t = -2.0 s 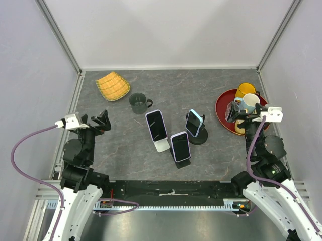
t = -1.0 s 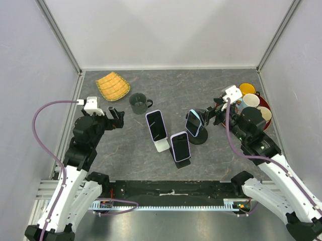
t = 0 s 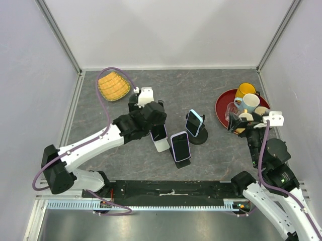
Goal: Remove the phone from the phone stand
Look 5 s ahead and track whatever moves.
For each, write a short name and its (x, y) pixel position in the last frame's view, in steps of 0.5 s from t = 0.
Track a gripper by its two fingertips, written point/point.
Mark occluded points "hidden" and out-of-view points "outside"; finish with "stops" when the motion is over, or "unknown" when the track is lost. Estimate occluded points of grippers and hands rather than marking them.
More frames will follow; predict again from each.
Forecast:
pale lilac-cased phone: (156, 126) (156, 126) hidden hidden hidden hidden (127, 109) (107, 123) (104, 130) stops
robot's left gripper: (141, 114)/(159, 113) (145, 118)/(163, 116) (146, 119)/(163, 117) (147, 122)/(162, 119) (148, 121)/(163, 118) (148, 116)/(164, 114) (117, 104)/(133, 99) (98, 119)/(112, 115) (95, 128)/(109, 123) stops

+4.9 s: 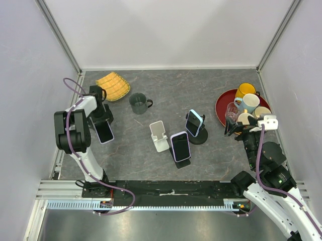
lavender-cased phone: (181, 147) (181, 147) (181, 147) (181, 147) (181, 147) (181, 146) (181, 143) (160, 120) (133, 112) (124, 121) (120, 122)
robot's left gripper: (95, 129)/(109, 124) (94, 127)/(109, 122) (117, 108)/(134, 106) (163, 124)/(175, 135) (171, 135)/(178, 142) (175, 142)/(177, 144) (176, 141)/(177, 142) (163, 119)/(164, 120) (114, 108)/(116, 108) (115, 120)/(117, 119) (116, 117)/(117, 116)

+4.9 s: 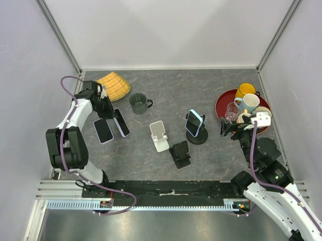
light blue-cased phone: (194, 123) (194, 123) (194, 123) (194, 123) (194, 123) (192, 123) (191, 120) (192, 113) (194, 109) stops
black round-base phone stand: (197, 130) (197, 130) (197, 130) (197, 130) (197, 130) (197, 130) (196, 126) (196, 121) (198, 118) stops
robot's left gripper: (116, 118)/(117, 117) (115, 117)/(118, 115) (112, 120)/(116, 118) (109, 120)/(120, 115) (115, 113)/(131, 114) (115, 115)/(131, 118) (120, 116)/(135, 120) stops
robot's right gripper: (221, 117)/(242, 115) (221, 117)/(241, 115) (221, 117)/(241, 115) (218, 117)/(238, 115) (195, 122)/(211, 115) (189, 124)/(198, 119) (193, 117)/(194, 116) (195, 108)/(196, 107) (199, 103)/(200, 103) stops

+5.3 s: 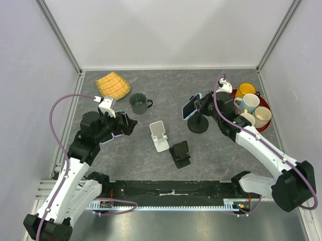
light blue-cased phone: (192, 106) (191, 105) (188, 105) (186, 106) (186, 107) (186, 108) (186, 108) (186, 107) stops
robot's left gripper: (121, 117)/(136, 121) (121, 117)/(136, 121) (122, 117)/(137, 121) (123, 118)/(137, 122) (126, 119)/(141, 124) (153, 113)/(167, 122) (174, 108)/(187, 119) (177, 109)/(188, 119) (180, 109)/(188, 116) (183, 111)/(184, 111) (183, 112)/(183, 113)
robot's right gripper: (196, 103)/(198, 103) (196, 102)/(197, 103) (194, 102)/(195, 103) (191, 102)/(193, 103) (192, 104)/(193, 104) (192, 104)/(194, 104) (192, 105)/(193, 105) (192, 105)/(193, 105) (191, 105)/(193, 106) (190, 103)/(195, 105) (201, 98)/(214, 101)

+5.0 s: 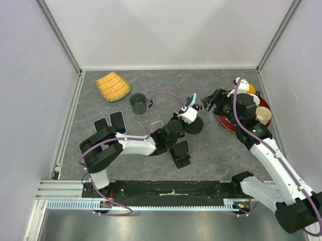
light blue-cased phone: (188, 106) (188, 109) (180, 104) (149, 101) (131, 119) (126, 144) (131, 148) (133, 147) stops
robot's left gripper: (183, 112)/(184, 113) (182, 117)/(182, 118) (177, 115)/(178, 116) (155, 111)/(156, 111) (120, 130)/(121, 130) (127, 148)/(128, 148) (128, 152)/(130, 152) (128, 151)/(138, 153) (129, 147)/(144, 149) (118, 131)/(134, 127) (84, 115)/(100, 106)
robot's right gripper: (203, 99)/(215, 101) (200, 111)/(212, 112) (199, 109)/(212, 108) (191, 115)/(203, 109) (200, 113)/(214, 108) (206, 112)/(221, 109) (206, 112)/(221, 109) (205, 112)/(221, 109) (206, 112)/(221, 109) (213, 108)/(231, 108) (240, 105)/(262, 110)

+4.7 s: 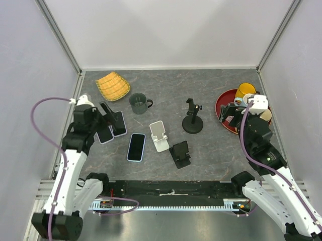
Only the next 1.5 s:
robot's left gripper: (101, 122)/(116, 115) (65, 117)/(82, 106) (65, 124)/(81, 115) (65, 123)/(80, 114)
robot's right gripper: (223, 105)/(243, 107) (249, 106)/(271, 113) (248, 109)/(269, 117) (249, 108)/(270, 116)

